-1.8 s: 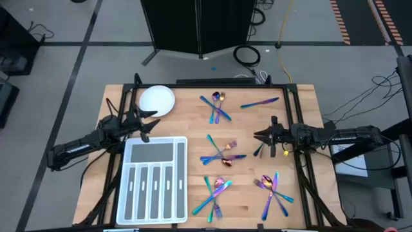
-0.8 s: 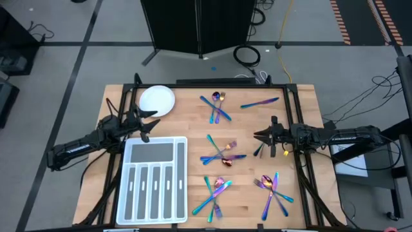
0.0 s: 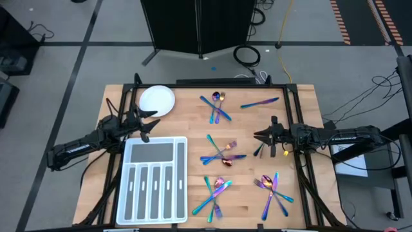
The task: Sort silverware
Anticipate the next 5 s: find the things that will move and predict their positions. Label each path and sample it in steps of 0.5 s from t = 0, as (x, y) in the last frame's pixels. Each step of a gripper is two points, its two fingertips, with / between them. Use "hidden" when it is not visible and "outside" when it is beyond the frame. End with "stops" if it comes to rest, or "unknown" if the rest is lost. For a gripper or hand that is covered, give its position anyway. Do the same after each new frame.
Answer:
robot's left gripper: (158, 112)/(161, 120) (158, 112)/(161, 120) (158, 112)/(161, 120) (158, 112)/(160, 119) (160, 118)/(160, 124) (169, 115)/(170, 123) (194, 101)/(195, 109) (209, 97)/(208, 104) (211, 99)/(210, 105) (212, 101)/(211, 108) (211, 103)/(210, 109)
robot's right gripper: (253, 136)/(254, 134) (253, 136)/(254, 134) (253, 136)/(254, 134) (254, 131)/(254, 129) (256, 127)/(256, 125) (253, 127)/(253, 125) (247, 123)/(248, 117) (237, 131)/(237, 125) stops

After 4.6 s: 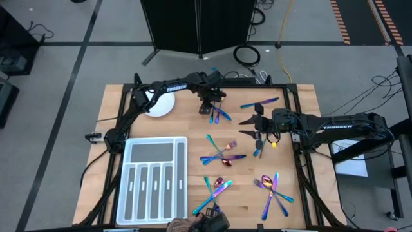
iridescent table knife: (216, 108) (216, 108) (216, 108) (216, 106) (212, 101) (203, 98) (186, 106) (162, 127) (154, 146) (149, 165) (144, 183)
robot's left gripper: (212, 101)/(211, 108) (211, 103)/(210, 109) (210, 105)/(210, 108) (210, 103)/(209, 105) (210, 100)/(210, 101) (198, 100)/(199, 101) (183, 108)/(184, 109) (157, 134)/(158, 134) (150, 159)/(151, 159) (139, 182)/(140, 182) (140, 194)/(142, 195)

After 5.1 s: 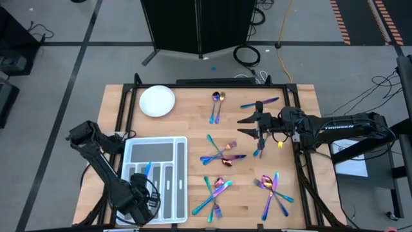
robot's left gripper: (140, 195)/(142, 195) (147, 194)/(149, 195) (139, 196)/(140, 197) (141, 197)/(143, 197) (136, 198)/(141, 199) (142, 192)/(148, 195) (190, 176)/(193, 182) (215, 154)/(217, 161) (227, 144)/(228, 150) (236, 148)/(237, 155) (232, 150)/(232, 156)
robot's right gripper: (237, 129)/(237, 123) (237, 129)/(237, 123) (237, 129)/(237, 123) (237, 129)/(237, 123) (237, 129)/(237, 123) (237, 128)/(237, 122) (238, 137)/(237, 131) (254, 149)/(252, 144) (257, 141)/(257, 136) stops

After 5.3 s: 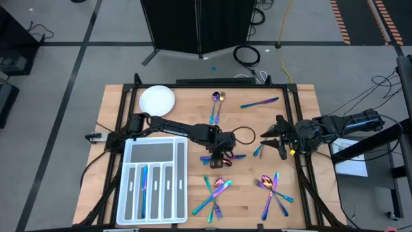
iridescent table knife: (223, 157) (223, 157) (223, 157) (223, 157) (224, 157) (230, 157) (245, 159) (243, 157) (214, 138) (189, 136) (166, 144)
robot's left gripper: (221, 151)/(221, 158) (221, 153)/(221, 159) (220, 155)/(220, 161) (220, 156)/(220, 161) (220, 157)/(220, 159) (228, 156)/(228, 157) (242, 159)/(242, 161) (239, 157)/(240, 158) (213, 136)/(214, 138) (191, 128)/(192, 129) (164, 141)/(166, 142)

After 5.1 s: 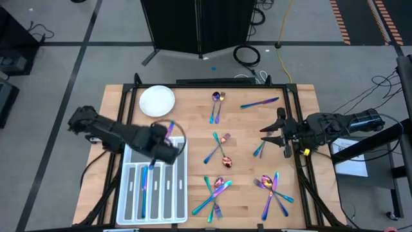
iridescent table knife: (162, 146) (145, 164) (144, 180) (144, 183) (143, 185) (142, 188) (141, 192) stops
robot's left gripper: (159, 147)/(161, 148) (142, 167)/(144, 167) (143, 182)/(145, 182) (141, 190)/(142, 191) (141, 188)/(142, 188) (138, 190)/(140, 190) (135, 193)/(141, 194) (139, 186)/(146, 190) (167, 165)/(171, 171) (207, 150)/(209, 157) (231, 114)/(233, 120)
robot's right gripper: (260, 139)/(260, 132) (260, 137)/(259, 130) (260, 137)/(259, 130) (257, 138)/(257, 131) (255, 139)/(254, 133) (255, 140)/(254, 133) (255, 140)/(254, 133) (254, 140)/(254, 133) (252, 143)/(252, 137) (256, 147)/(257, 142) (259, 151)/(260, 147)

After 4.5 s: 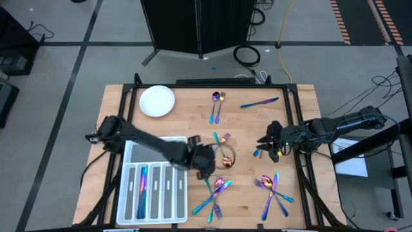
robot's left gripper: (207, 150)/(209, 157) (231, 114)/(233, 120) (242, 99)/(245, 104) (250, 102)/(253, 106) (246, 101)/(250, 103) (247, 106)/(247, 106) (241, 98)/(241, 99) (225, 104)/(227, 108) (223, 106)/(225, 112) stops
robot's right gripper: (256, 147)/(257, 142) (259, 151)/(260, 147) (260, 149)/(261, 145) (260, 149)/(261, 145) (260, 149)/(261, 145) (258, 144)/(260, 140) (268, 108)/(268, 107) (262, 104)/(262, 104) (263, 99)/(263, 99) stops

